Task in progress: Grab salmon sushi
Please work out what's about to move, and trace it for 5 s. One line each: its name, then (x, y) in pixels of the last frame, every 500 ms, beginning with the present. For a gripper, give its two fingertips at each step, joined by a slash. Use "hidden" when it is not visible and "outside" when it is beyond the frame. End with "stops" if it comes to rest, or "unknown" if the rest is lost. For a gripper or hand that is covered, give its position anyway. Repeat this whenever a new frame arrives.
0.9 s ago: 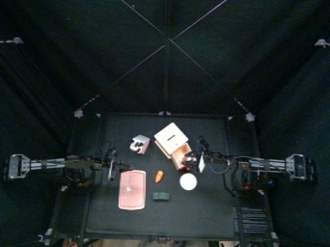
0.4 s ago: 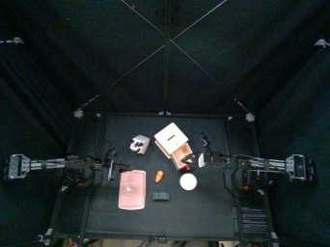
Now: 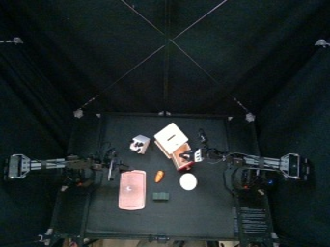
right gripper: (179, 155)/(179, 157) (179, 151)/(179, 153) (183, 141)/(183, 143) (187, 137)/(188, 139) (192, 133)/(194, 136) (193, 139)/(194, 144) (189, 154)/(190, 160) (185, 155)/(187, 161) (182, 156)/(184, 163) stops

